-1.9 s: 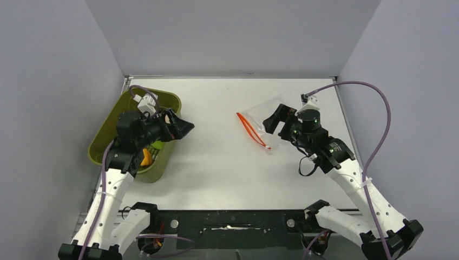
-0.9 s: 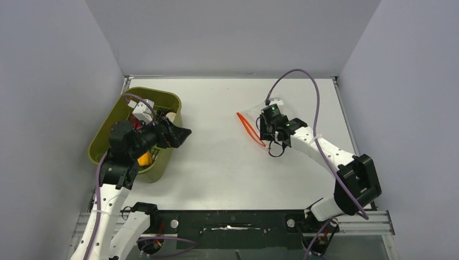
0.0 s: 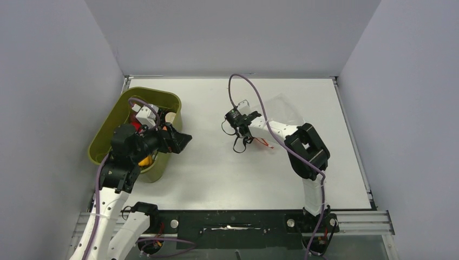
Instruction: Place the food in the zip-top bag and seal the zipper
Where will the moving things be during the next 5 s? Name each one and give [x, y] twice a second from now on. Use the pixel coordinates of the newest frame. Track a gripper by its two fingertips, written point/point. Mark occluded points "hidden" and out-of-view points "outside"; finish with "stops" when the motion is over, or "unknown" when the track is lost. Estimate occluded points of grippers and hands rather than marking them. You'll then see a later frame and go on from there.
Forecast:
clear zip-top bag with orange zipper: [275, 121] [281, 120] [281, 120] [282, 120] [283, 119] [283, 119] [282, 120] [267, 118] [255, 120] [246, 125] [241, 128]
robot's left gripper: [174, 132]/[191, 136] [173, 132]/[190, 135] [176, 131]/[192, 133] [175, 131]/[191, 134] [174, 131]/[190, 134] [174, 132]/[190, 134] [175, 132]/[191, 134] [185, 132]/[198, 132] [202, 134]/[214, 133] [213, 127]/[224, 124] [218, 124]/[230, 122]
robot's right gripper: [258, 133]/[265, 130] [264, 129]/[265, 128] [263, 124]/[268, 123] [262, 132]/[272, 127] [266, 131]/[275, 124] [271, 130]/[275, 127] [272, 131]/[273, 130] [265, 127]/[267, 126] [248, 128]/[249, 128] [238, 132]/[239, 132] [237, 133]/[238, 133]

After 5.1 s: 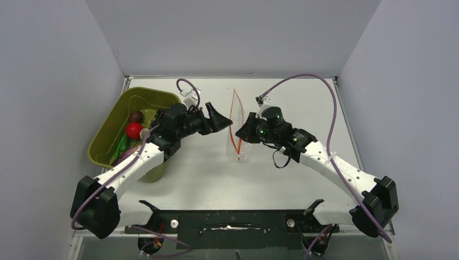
clear zip-top bag with orange zipper: [240, 129] [240, 131] [240, 133] [236, 133] [234, 131] [241, 136] [250, 137] [251, 138] stops
robot's left gripper: [220, 124]/[232, 121] [223, 124]/[227, 123] [217, 121]/[218, 121] [221, 123]/[222, 123] [222, 124]/[223, 124] [216, 128]/[218, 128] [203, 122]/[218, 123] [157, 109]/[177, 104] [125, 128]/[143, 119] [120, 129]/[136, 119] [123, 134]/[140, 123]
robot's right gripper: [237, 134]/[238, 134] [236, 136]/[237, 136] [250, 136]/[252, 136] [242, 128]/[248, 129] [242, 127]/[247, 127] [257, 127]/[259, 127] [255, 133]/[256, 133] [255, 135]/[257, 135] stops

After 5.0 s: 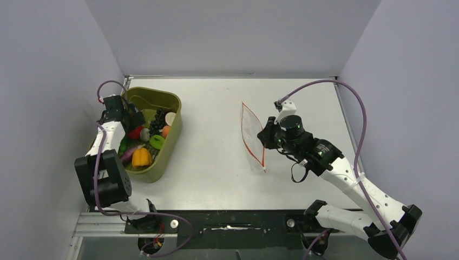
red toy pomegranate: [134, 130] [133, 130] [135, 129] [136, 120] [139, 113] [153, 109] [187, 113] [227, 123] [237, 127] [234, 131] [241, 144]
robot's left gripper: [123, 134]/[141, 123] [125, 134]/[141, 124] [130, 132]/[145, 125] [126, 123]/[142, 115] [129, 120]/[145, 111] [148, 115]/[163, 110] [175, 108]/[188, 107] [223, 122]/[232, 126] [233, 128]/[243, 130] [227, 131]/[240, 133] [224, 130]/[241, 133]
robot's right gripper: [259, 135]/[260, 135] [260, 135]/[262, 135] [263, 136]/[264, 136] [263, 139]/[264, 139] [260, 140]/[261, 140] [255, 139]/[256, 139] [250, 135]/[251, 135] [247, 133]/[248, 134] stops

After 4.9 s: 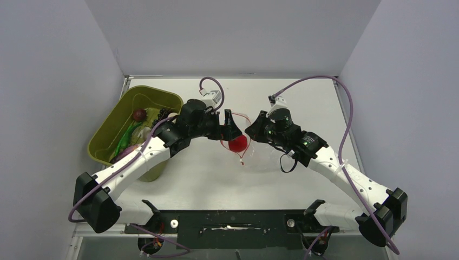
red toy pomegranate: [238, 143] [259, 149] [257, 151] stops
white toy garlic bulb: [146, 134] [146, 134] hidden [146, 134] [146, 134] [146, 134] [146, 134] [146, 134] [146, 127] [142, 120] [159, 117]
robot's left gripper: [224, 131]/[241, 133] [220, 128]/[237, 130] [199, 123]/[217, 124] [151, 116]/[165, 110] [132, 125]/[143, 119] [134, 129]/[143, 123] [141, 133]/[147, 129] [144, 130]/[146, 129] [140, 124]/[141, 123] [134, 117]/[135, 116] [146, 107]/[147, 107]

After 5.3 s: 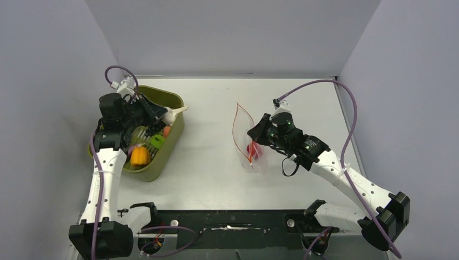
clear zip-top bag with orange zipper: [249, 140] [248, 141] [247, 141] [246, 142] [244, 143] [243, 145] [243, 147] [243, 147] [241, 146] stops
red toy pomegranate: [254, 151] [254, 151] [253, 152] [251, 152] [250, 152] [250, 153] [250, 154] [251, 154] [247, 155] [237, 158] [237, 158]
white toy garlic bulb: [171, 115] [190, 117] [207, 121] [221, 131] [227, 135] [225, 137] [224, 136] [234, 140] [244, 147] [234, 149] [236, 148]
robot's left gripper: [165, 110]/[166, 109] [184, 110]/[185, 110] [202, 114]/[202, 114] [219, 124]/[220, 124] [226, 127]/[227, 128] [224, 129]/[225, 130] [222, 129]/[223, 129] [223, 129]/[230, 132] [218, 123]/[228, 126] [220, 128]/[230, 131] [229, 128]/[230, 128]
robot's right gripper: [249, 133]/[250, 133] [247, 131]/[248, 132] [245, 131]/[246, 131] [242, 133]/[243, 133] [240, 136]/[241, 136] [240, 137]/[241, 137] [238, 137]/[239, 137] [237, 138]/[238, 138] [239, 135]/[240, 135] [242, 134]/[243, 134] [246, 135]/[249, 135]

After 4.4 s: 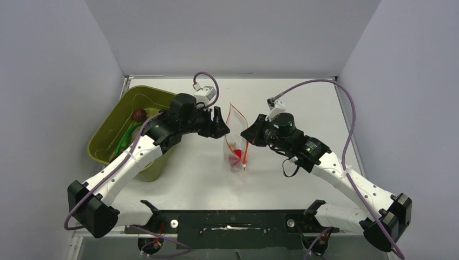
clear zip-top bag with orange zipper: [236, 143] [239, 143] [242, 143] [248, 142] [252, 143] [254, 144] [254, 144] [254, 144] [252, 143] stops
red toy pomegranate: [237, 158] [237, 158] [237, 158] [254, 157] [259, 158] [260, 159] [260, 159] [259, 158] stops
white toy garlic bulb: [234, 149] [236, 148] [237, 148] [249, 144] [253, 145] [255, 146] [255, 147] [253, 146] [250, 145] stops
robot's left gripper: [219, 127]/[229, 130] [229, 128]/[229, 128] [231, 127]/[232, 127] [229, 124]/[232, 125] [214, 116]/[228, 120] [165, 103]/[186, 101] [137, 112]/[155, 105] [143, 119]/[156, 114] [155, 113]/[166, 109] [160, 114]/[167, 112] [163, 116]/[167, 115]
robot's right gripper: [242, 134]/[243, 134] [245, 135]/[247, 135] [254, 135]/[255, 135] [259, 132]/[260, 132] [259, 135]/[260, 135] [259, 136]/[260, 136] [259, 136]/[260, 136] [258, 135]/[259, 135] [255, 133]/[256, 133] [253, 132]/[254, 132] [252, 131]/[253, 131]

